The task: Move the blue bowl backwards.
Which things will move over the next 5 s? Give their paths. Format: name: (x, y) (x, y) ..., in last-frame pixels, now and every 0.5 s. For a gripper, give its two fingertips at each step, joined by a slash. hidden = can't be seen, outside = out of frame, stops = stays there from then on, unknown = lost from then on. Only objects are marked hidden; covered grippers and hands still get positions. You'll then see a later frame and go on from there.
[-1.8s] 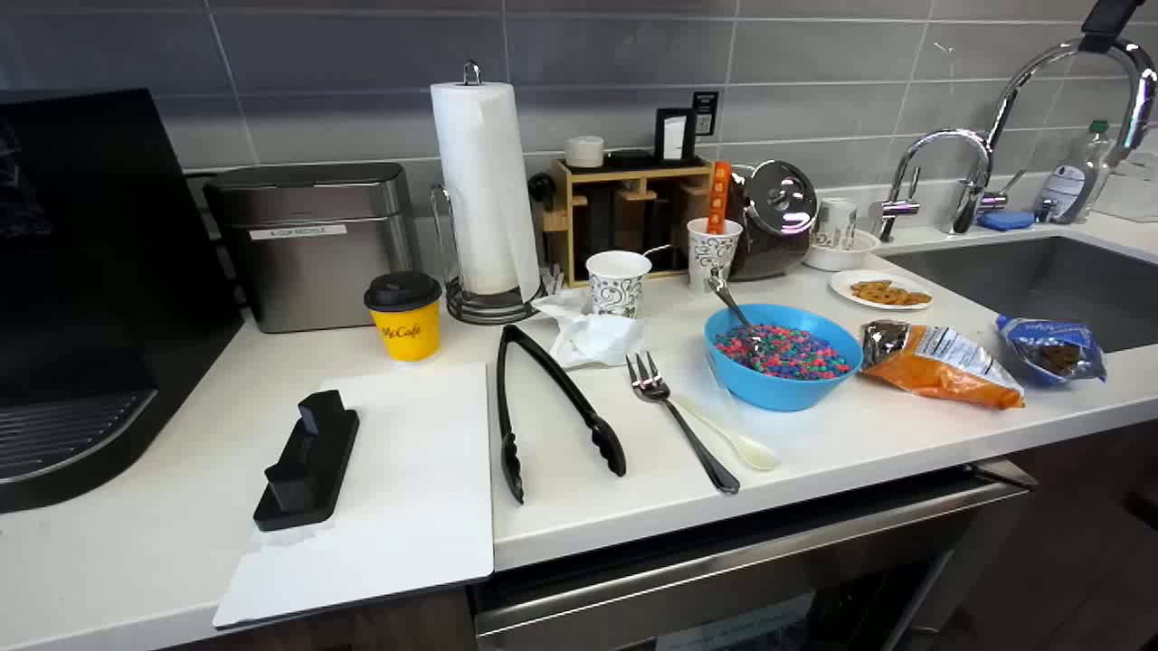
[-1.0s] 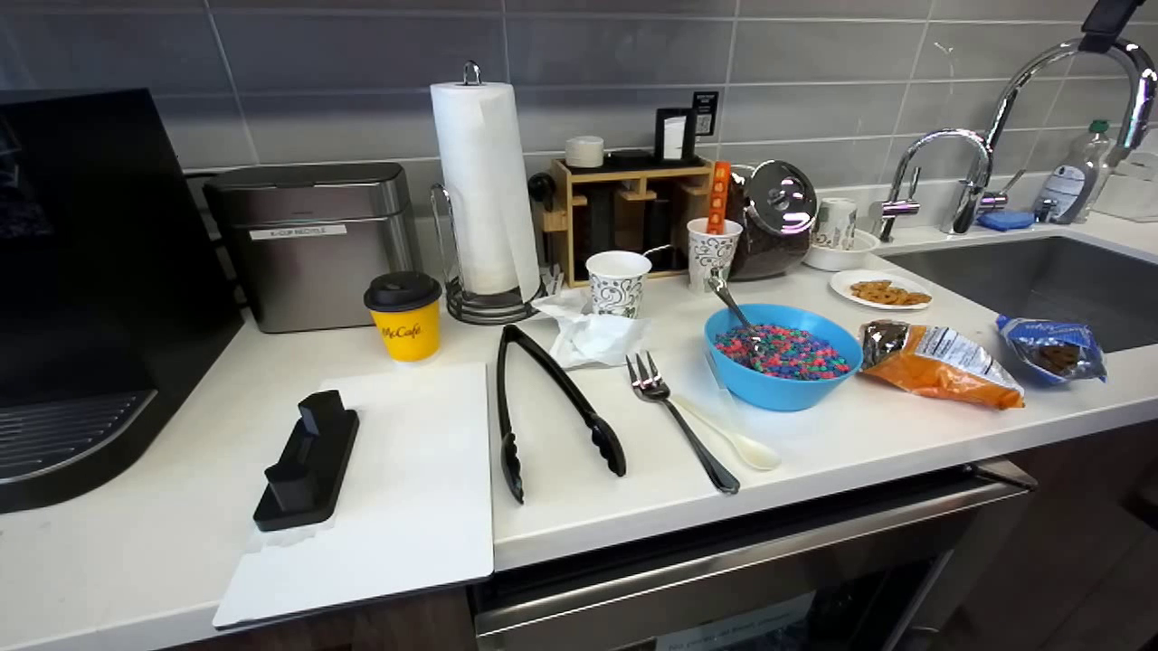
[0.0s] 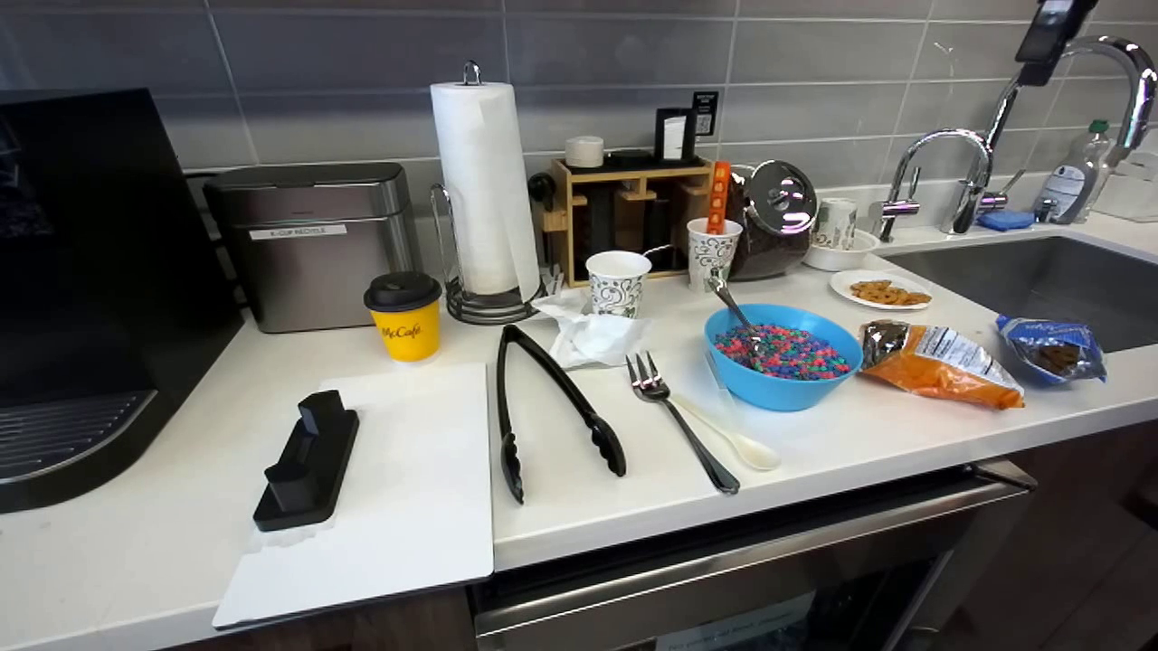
blue bowl of colorful cereal: (782, 356) (782, 356) (782, 356) (782, 356) (782, 356) (782, 356) (782, 356) (779, 356) (773, 355) (765, 347) (748, 330)
metal spoon: (738, 318) (738, 318) (738, 318) (738, 318) (738, 318) (738, 318) (738, 318) (738, 318) (736, 314) (732, 306) (724, 292)
gripper: (1030, 85)/(1032, 66) (916, 152)/(886, 137) (877, 199)/(832, 189) (853, 228)/(814, 225) (841, 265)/(806, 264) (822, 297)/(794, 293) (815, 315)/(794, 314) (800, 327)/(794, 326) (803, 330)/(802, 330) (801, 328)/(800, 328) (782, 312)/(780, 311)

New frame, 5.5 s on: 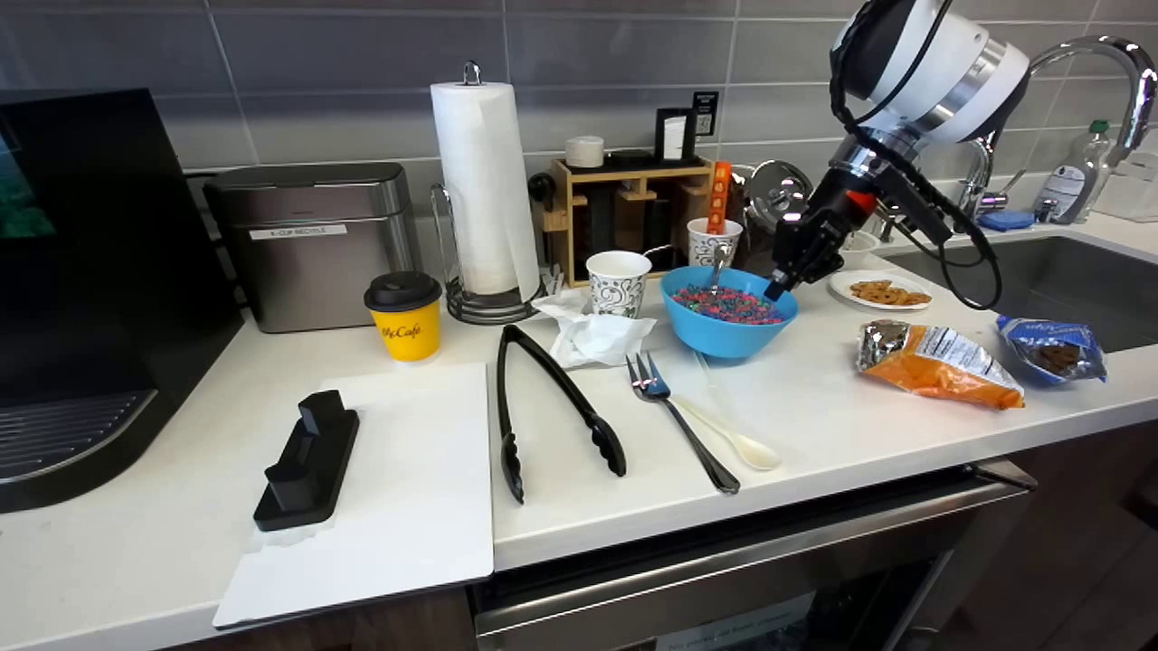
blue bowl of colorful cereal: (729, 311) (716, 318) (713, 311) (708, 307) stops
gripper: (774, 302)/(772, 301) (766, 307)/(763, 307) (764, 304)/(762, 303) (762, 297)/(759, 296) (760, 296)/(757, 294) (755, 308)/(752, 307) (756, 307)/(752, 305) (767, 312)/(732, 292) (839, 335)/(782, 323) (857, 289)/(819, 299) (891, 127)/(860, 131)

